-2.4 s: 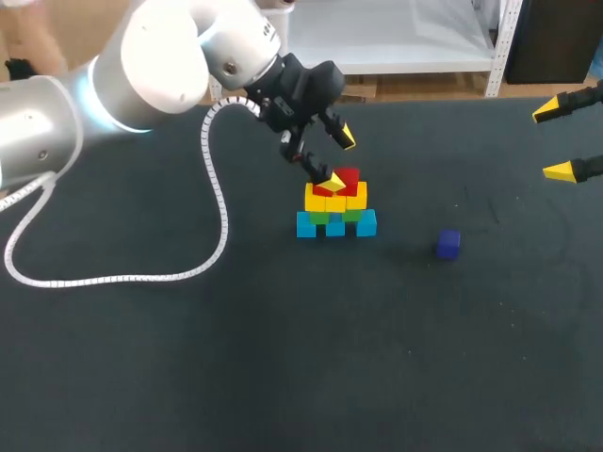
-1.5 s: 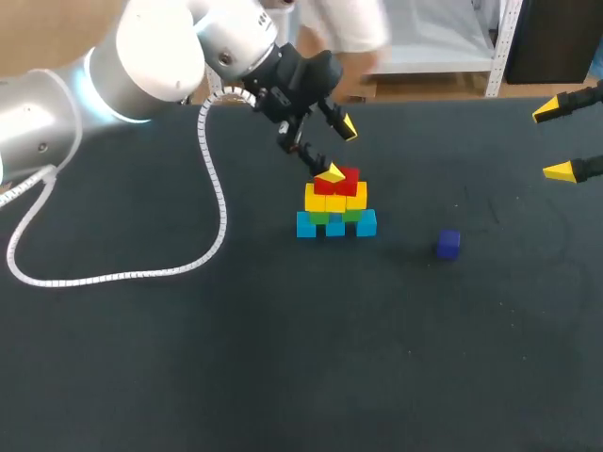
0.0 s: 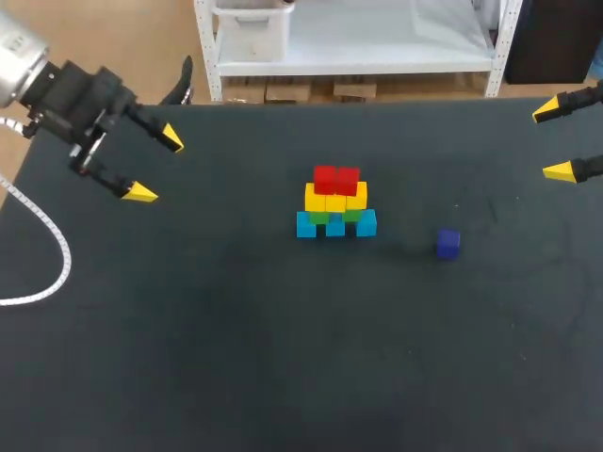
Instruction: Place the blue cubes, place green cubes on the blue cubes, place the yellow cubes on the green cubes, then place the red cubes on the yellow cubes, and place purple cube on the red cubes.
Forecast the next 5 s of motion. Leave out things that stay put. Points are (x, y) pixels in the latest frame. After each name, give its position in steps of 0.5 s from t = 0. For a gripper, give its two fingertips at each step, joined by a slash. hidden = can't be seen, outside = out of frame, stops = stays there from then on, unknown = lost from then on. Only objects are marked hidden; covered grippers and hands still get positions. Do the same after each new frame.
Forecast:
purple cube: (449, 244) (449, 244) (449, 244) (449, 244) (449, 244) (449, 244) (449, 244) (447, 236) (446, 228) (461, 164) (475, 134)
robot's right gripper: (543, 170)/(535, 119) (545, 187)/(527, 134) (548, 235)/(508, 186) (517, 234)/(466, 202) (489, 235)/(433, 226) (481, 240)/(425, 225) (477, 243)/(423, 230) (460, 243)/(433, 236) (453, 232)/(435, 225) (468, 167)/(454, 154) (483, 138)/(476, 123)

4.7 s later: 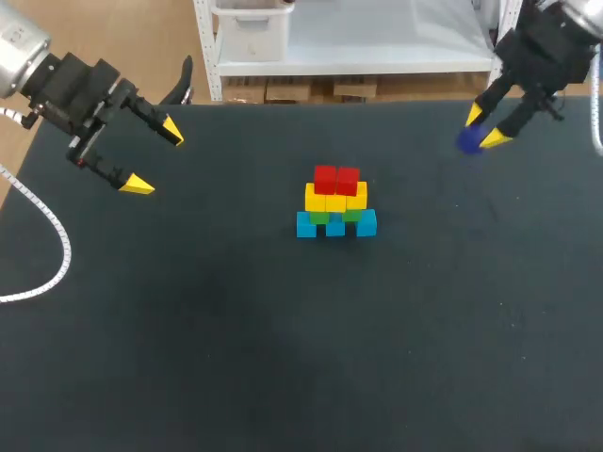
purple cube: (472, 138) (477, 131) (462, 123) (422, 120) (387, 124) (359, 132) (352, 145) (345, 158) (340, 165) stops
robot's right gripper: (480, 145)/(469, 131) (482, 137)/(478, 123) (473, 133)/(471, 118) (433, 124)/(431, 108) (384, 131)/(381, 116) (366, 139)/(366, 124) (354, 160)/(355, 146) (350, 169)/(351, 156) (345, 172)/(346, 158) stops

